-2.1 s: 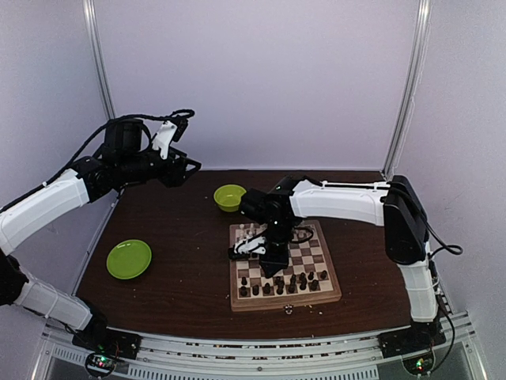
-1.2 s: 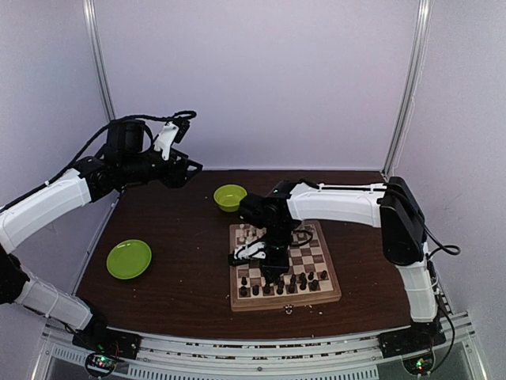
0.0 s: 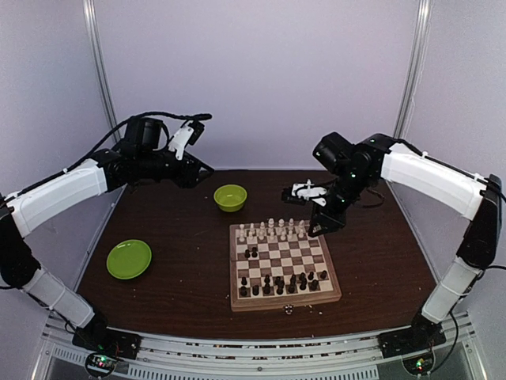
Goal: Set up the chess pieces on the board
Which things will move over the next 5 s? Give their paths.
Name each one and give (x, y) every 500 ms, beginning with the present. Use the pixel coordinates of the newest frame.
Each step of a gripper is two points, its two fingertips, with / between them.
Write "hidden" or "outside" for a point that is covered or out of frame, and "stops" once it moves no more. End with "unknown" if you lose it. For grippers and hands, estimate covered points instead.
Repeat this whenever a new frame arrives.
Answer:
black chess pawn: (247, 253) (247, 253) (247, 253) (247, 253) (248, 259) (253, 267) (257, 275) (256, 279) stops
robot's left gripper: (201, 165)/(213, 173) (238, 227)/(245, 240) (245, 247)/(251, 258) (247, 252)/(248, 255) (243, 259)/(244, 260) (254, 271)/(254, 273) (258, 274)/(259, 275) (257, 278)/(257, 280) stops
robot's right gripper: (310, 235)/(311, 226) (342, 229)/(347, 221) (339, 229)/(343, 221) (339, 229)/(343, 221) (340, 229)/(343, 221) (339, 230)/(343, 222) stops

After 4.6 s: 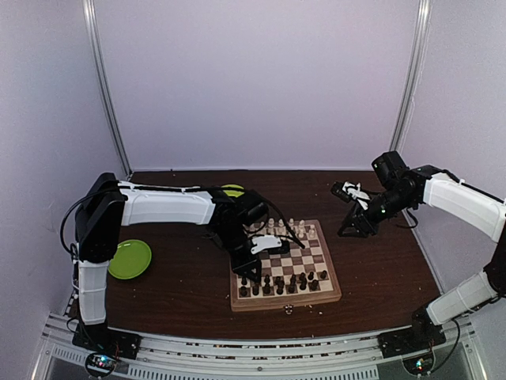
black chess rook: hidden hidden hidden (255, 252) (257, 253) (271, 259) (282, 264) stops
robot's left gripper: (258, 278)/(259, 281) (254, 274)/(255, 281) (254, 246)/(257, 256) (253, 237)/(258, 248) (255, 248)/(258, 253) (271, 252)/(272, 255) (284, 261)/(285, 264) (283, 256)/(287, 265) (213, 150)/(225, 163) (177, 150)/(198, 161) (175, 143)/(196, 154)
robot's right gripper: (339, 234)/(343, 226) (339, 234)/(343, 226) (339, 235)/(343, 227) (339, 235)/(342, 227) (339, 236)/(342, 228) (339, 236)/(342, 228) (339, 236)/(342, 229) (339, 237)/(343, 229) (333, 209)/(337, 200) (291, 249)/(292, 236) (285, 265)/(285, 252)

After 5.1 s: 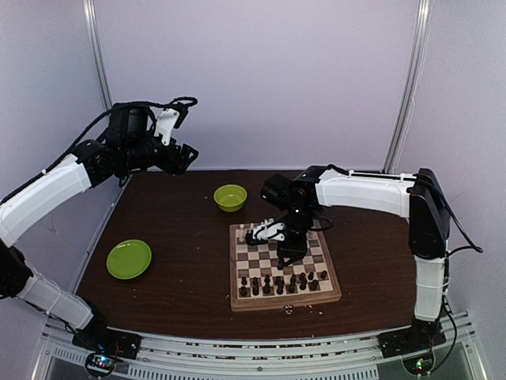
black chess rook: (280, 265) (279, 265) (282, 260) (303, 255) (332, 265) (330, 280) (325, 281) stops
robot's left gripper: (175, 143)/(197, 154) (175, 143)/(197, 154) (178, 145)/(199, 157) (179, 148)/(201, 159) (182, 153)/(203, 165) (185, 157)/(206, 169) (187, 159)/(207, 171) (187, 160)/(208, 172) (189, 162)/(209, 174) (189, 162)/(209, 174) (174, 143)/(202, 157)
robot's right gripper: (284, 265)/(284, 253) (279, 265)/(279, 257) (279, 265)/(280, 261) (301, 244)/(301, 240) (338, 261)/(338, 258) (330, 281)/(330, 277) (325, 282)/(325, 279) (325, 284)/(325, 280) (327, 285)/(327, 277) (334, 257)/(335, 247) (361, 165)/(383, 151)

